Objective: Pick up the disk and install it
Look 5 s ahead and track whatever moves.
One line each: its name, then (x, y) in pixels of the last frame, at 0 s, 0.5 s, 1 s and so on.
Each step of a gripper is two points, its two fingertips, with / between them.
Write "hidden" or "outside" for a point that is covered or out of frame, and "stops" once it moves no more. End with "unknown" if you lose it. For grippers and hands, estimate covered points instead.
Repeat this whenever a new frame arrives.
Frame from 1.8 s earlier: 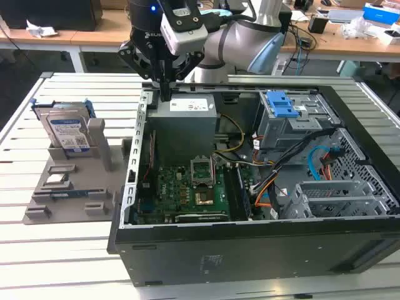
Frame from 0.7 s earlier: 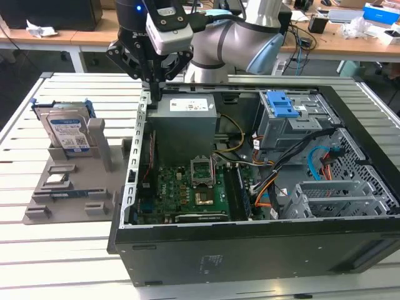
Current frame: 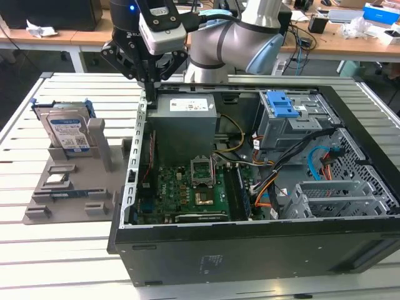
black robot gripper: (149, 101)/(154, 101) (142, 101)/(146, 101) (135, 101)/(140, 101) (130, 101)/(135, 101) (126, 101)/(131, 101) (122, 101)/(127, 101) (118, 101)/(123, 101) (114, 101)/(119, 101) (111, 101)/(116, 101) (108, 101)/(113, 101) (104, 101)/(110, 101)

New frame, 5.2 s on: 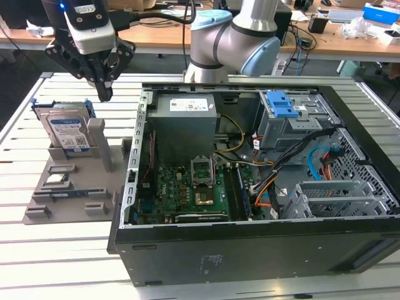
black robot gripper: (102, 101)/(108, 101) (98, 101)/(104, 101) (94, 101)/(99, 101) (89, 101)/(94, 101) (81, 101)/(87, 100) (72, 101)/(78, 100) (63, 100)/(69, 100) (53, 100)/(59, 99) (44, 99)/(49, 98) (35, 98)/(40, 98) (26, 97)/(31, 97)

